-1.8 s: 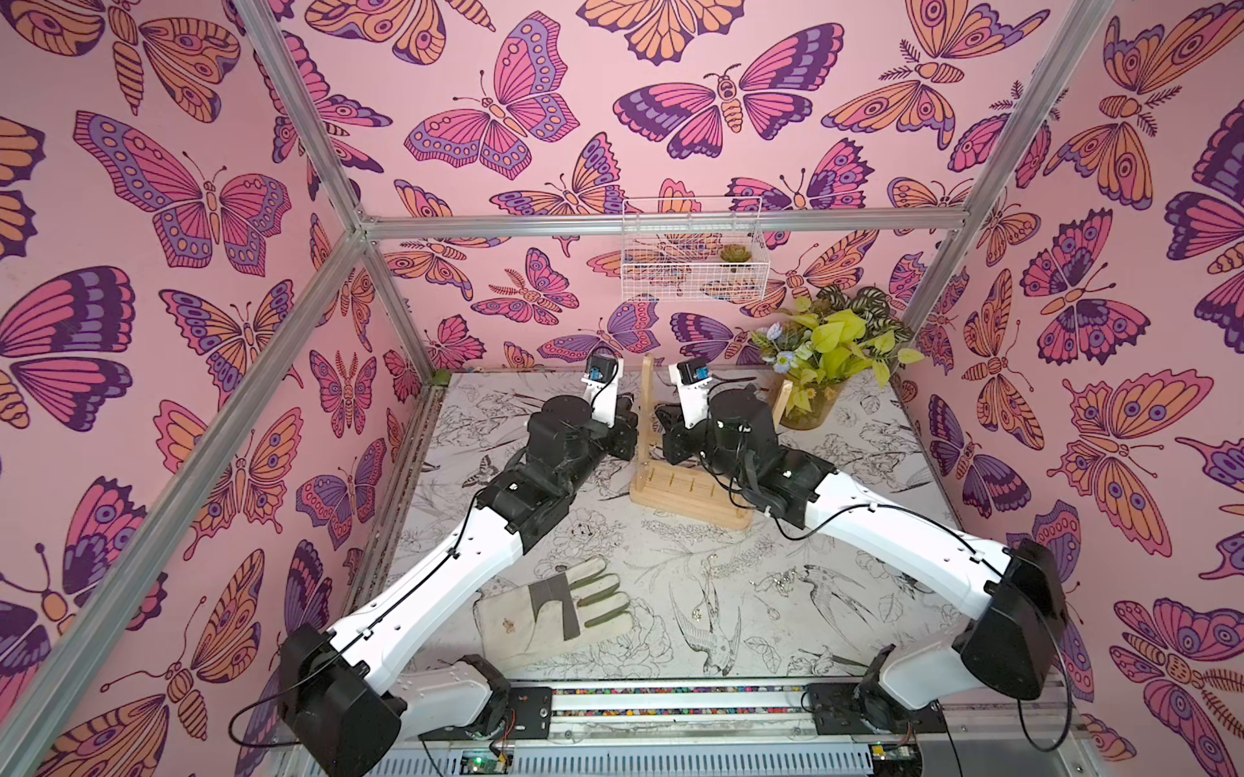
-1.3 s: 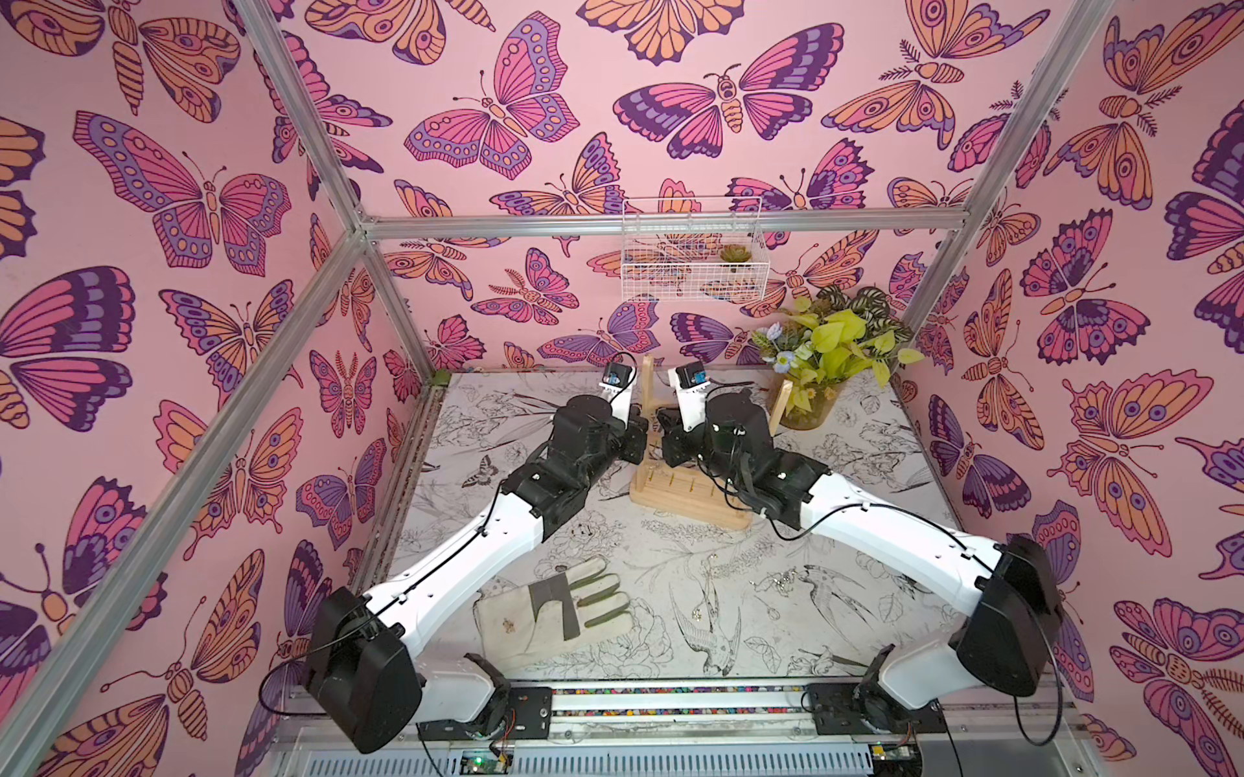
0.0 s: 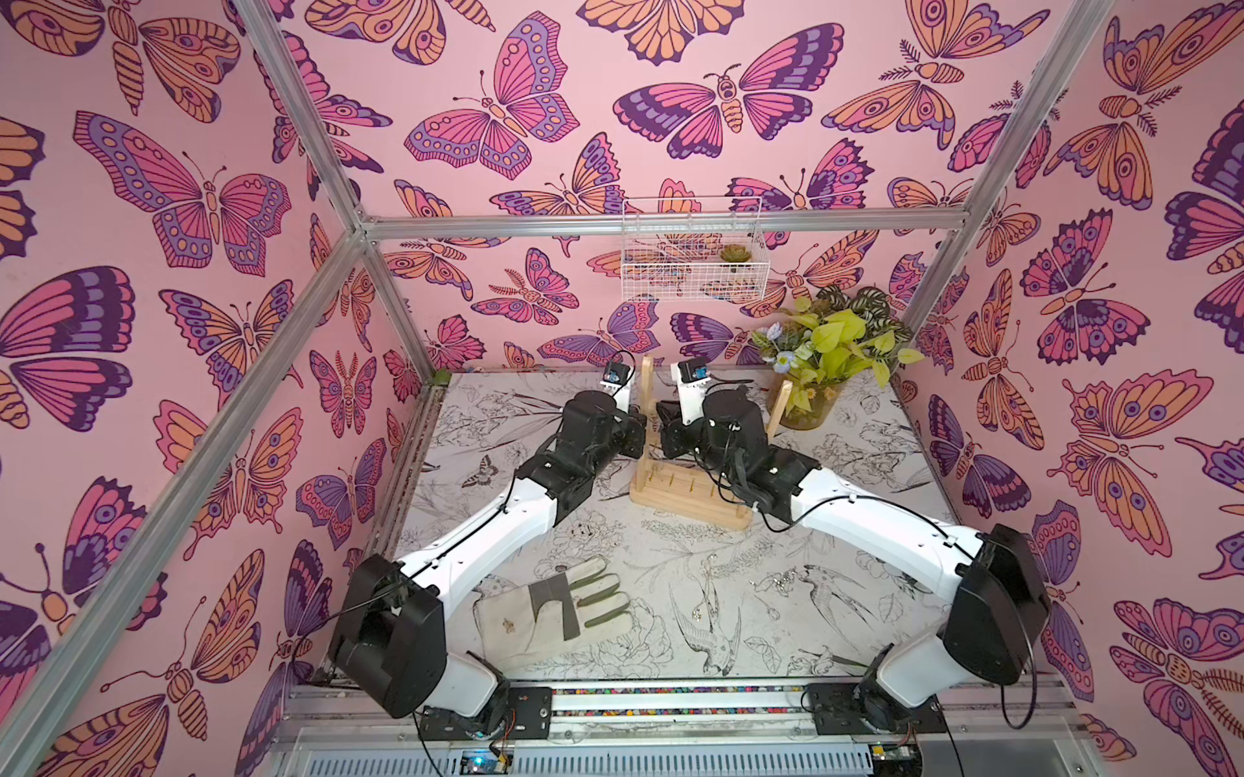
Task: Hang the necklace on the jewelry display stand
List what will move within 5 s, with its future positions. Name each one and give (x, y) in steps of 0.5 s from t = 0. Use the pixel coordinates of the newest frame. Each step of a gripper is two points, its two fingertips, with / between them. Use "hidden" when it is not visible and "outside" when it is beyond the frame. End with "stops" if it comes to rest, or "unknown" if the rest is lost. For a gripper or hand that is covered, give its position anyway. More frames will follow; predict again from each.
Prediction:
robot's left gripper: (638, 409)/(638, 409) (642, 410)/(642, 410) (642, 412)/(643, 412) (640, 419)/(651, 421) (640, 431)/(655, 434) (642, 441)/(660, 445) (637, 455)/(652, 457) (636, 482)/(651, 483) (625, 470)/(641, 470) stops
robot's right gripper: (657, 406)/(661, 405) (658, 414)/(673, 408) (673, 419)/(695, 411) (680, 437)/(702, 429) (689, 435)/(711, 428) (690, 442)/(713, 435) (692, 452)/(713, 444) (699, 498)/(711, 494) (680, 491)/(690, 488) (669, 478)/(678, 476) (668, 472)/(670, 472)

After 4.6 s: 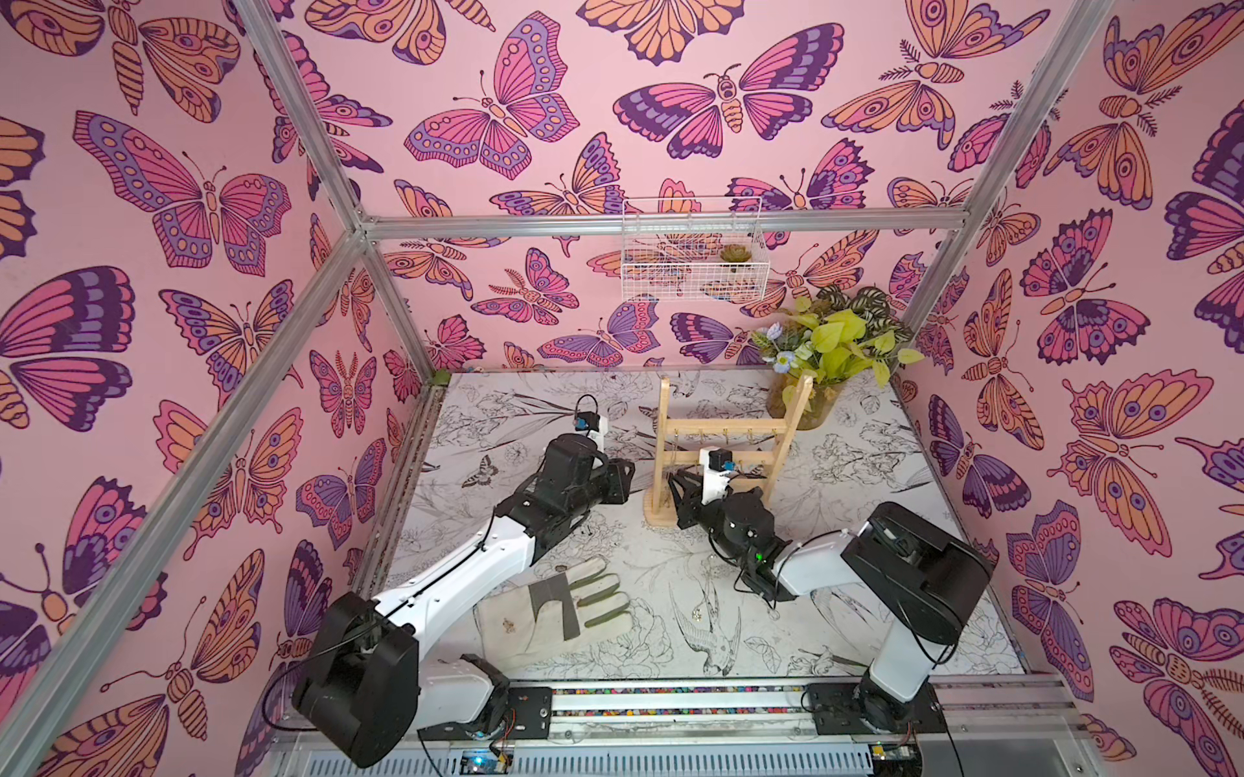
robot's left gripper: (618, 467)/(634, 467) (618, 468)/(634, 468) (615, 470)/(631, 470) (611, 467)/(627, 466) (610, 467)/(627, 466) (609, 475)/(625, 474) (649, 534)/(666, 537) (641, 554)/(658, 556) (611, 553)/(628, 549) stops
robot's right gripper: (667, 476)/(676, 473) (668, 472)/(668, 472) (667, 473)/(667, 473) (669, 483)/(669, 483) (671, 485)/(677, 483) (679, 482)/(696, 476) (754, 507)/(774, 507) (756, 573)/(772, 574) (708, 556)/(724, 554) (701, 553)/(717, 551) (697, 555)/(715, 551)

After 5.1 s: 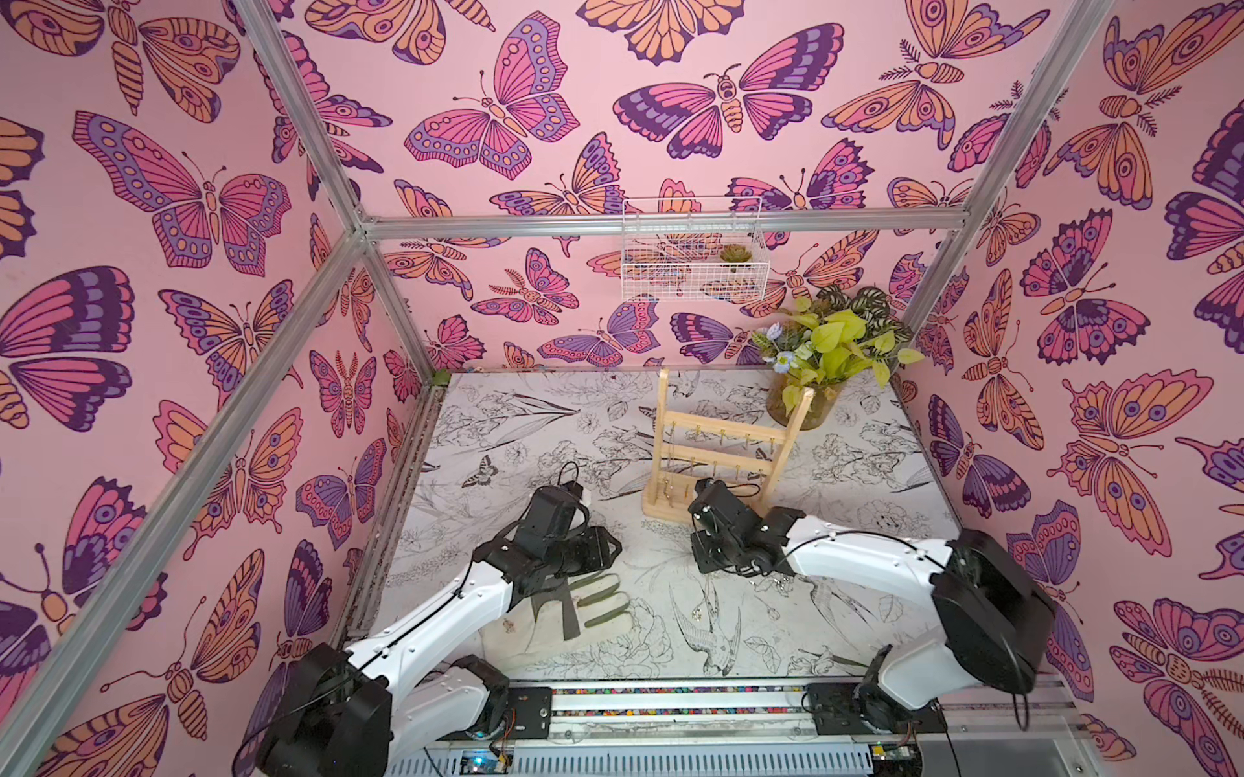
robot's left gripper: (604, 551)/(620, 547) (603, 551)/(620, 547) (603, 550)/(620, 546) (602, 547)/(619, 544) (600, 547)/(617, 543) (599, 546)/(616, 543) (601, 546)/(617, 543) (649, 556)/(667, 560) (672, 547)/(685, 559) (610, 544)/(629, 545) (608, 549)/(626, 548)
robot's right gripper: (694, 550)/(713, 545) (693, 572)/(710, 564) (702, 597)/(718, 593) (700, 578)/(715, 576) (705, 578)/(706, 578) (711, 576)/(711, 576) (710, 568)/(710, 568) (696, 551)/(696, 551) (699, 534)/(699, 534) (681, 571)/(692, 567) (677, 567)/(689, 562)

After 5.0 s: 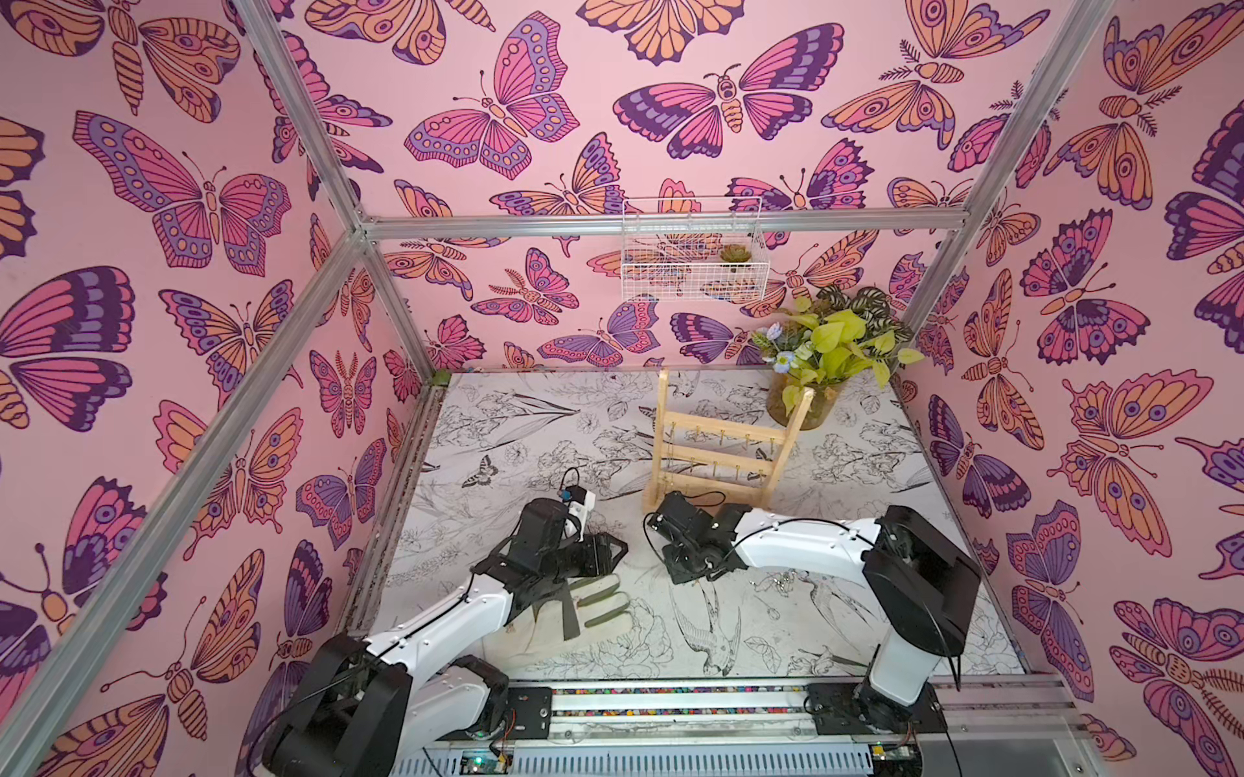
robot's left gripper: (608, 550)/(627, 548) (606, 546)/(625, 545) (604, 547)/(623, 546) (603, 547)/(623, 546) (604, 548)/(623, 547) (638, 546)/(656, 554) (661, 543)/(675, 557) (676, 543)/(689, 560) stops
robot's right gripper: (677, 566)/(690, 562) (684, 570)/(694, 566) (688, 568)/(688, 568) (688, 568)/(688, 568) (688, 562)/(688, 562) (678, 543)/(678, 543) (682, 530)/(682, 530) (680, 520)/(680, 520) stops

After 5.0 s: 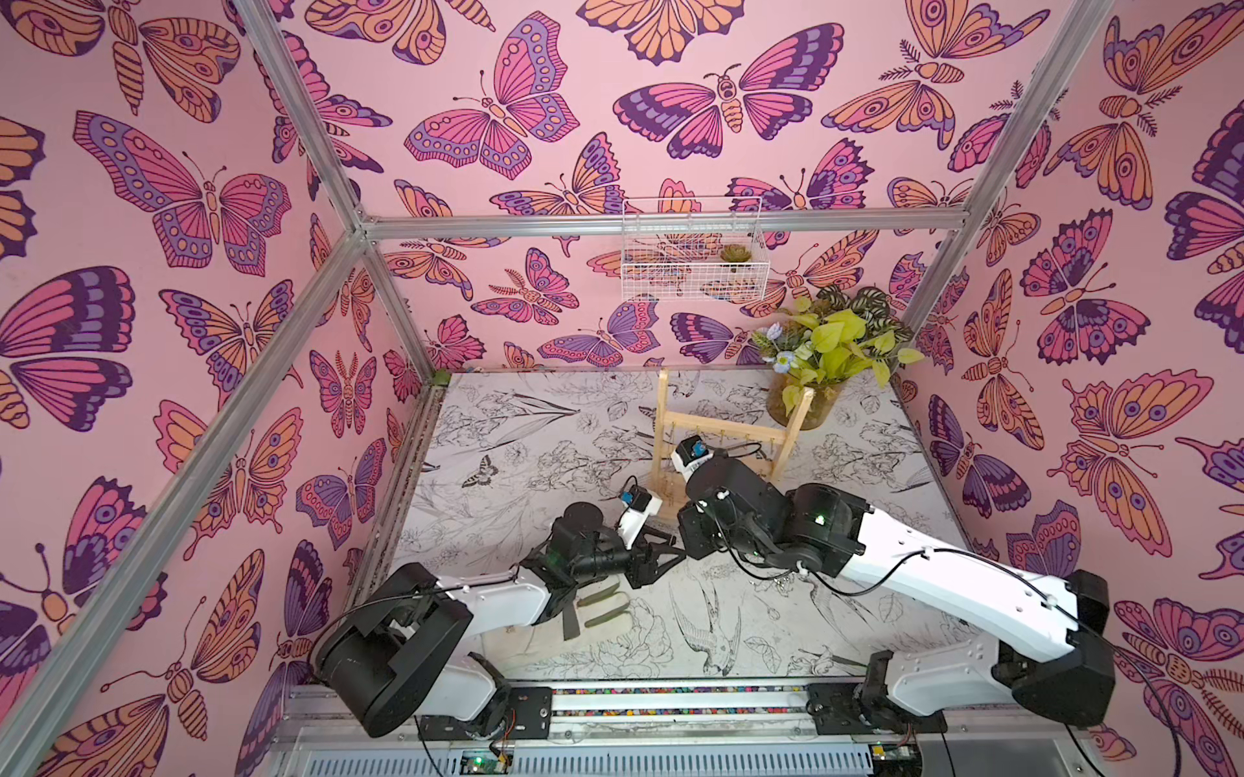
robot's right gripper: (681, 514)/(681, 514) (681, 514)/(681, 514) (681, 514)/(681, 514) (680, 512)/(680, 512) (680, 511)/(680, 511) (679, 510)/(679, 510) (678, 508)/(678, 508) (673, 498)/(673, 498) (665, 497)/(665, 497) (651, 516)/(654, 515) (651, 518)/(663, 512)

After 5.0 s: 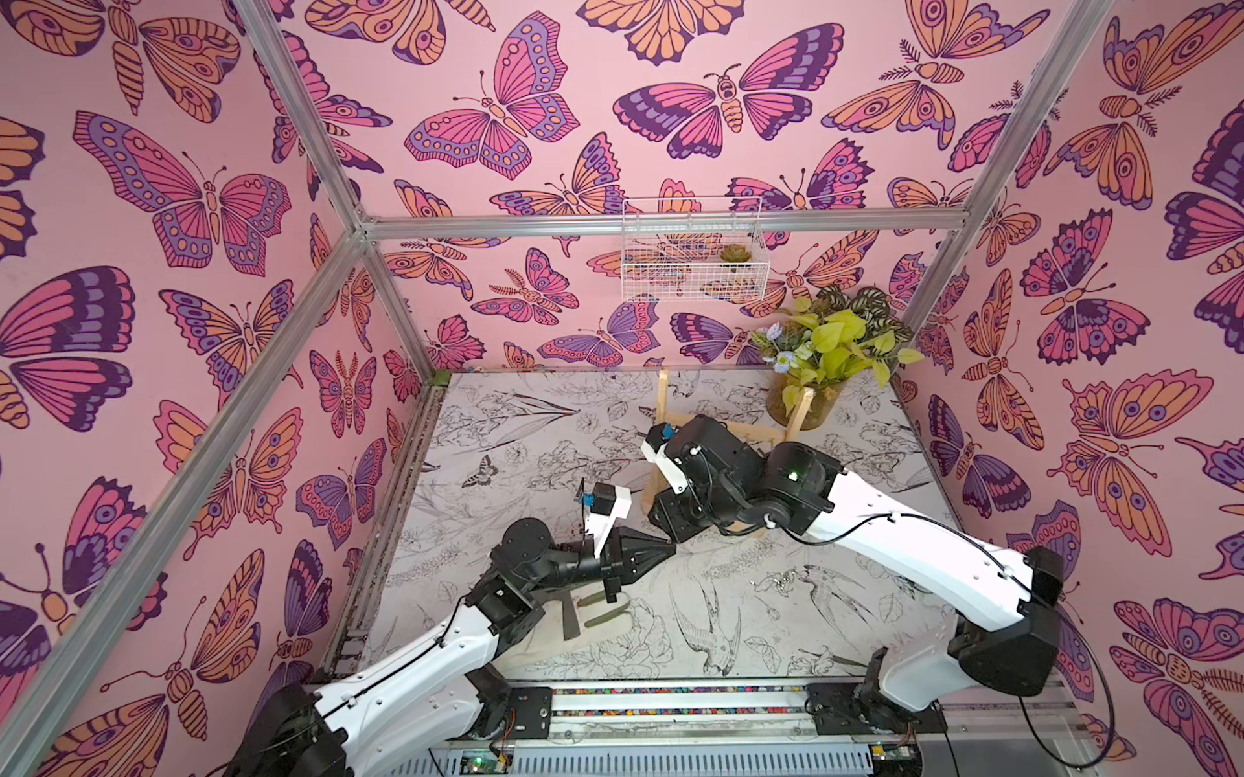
thin chain necklace: (676, 557) (681, 548) (682, 538) (674, 534) (671, 521) stops
robot's left gripper: (675, 547)/(675, 548) (677, 539)/(677, 539) (678, 520)/(678, 520) (674, 509)/(674, 509) (667, 488)/(667, 489) stops
robot's right gripper: (650, 519)/(661, 513) (673, 502)/(688, 494) (691, 516)/(702, 508) (672, 523)/(680, 513) (675, 517)/(682, 507) (671, 495)/(677, 488) (667, 494)/(673, 487) stops

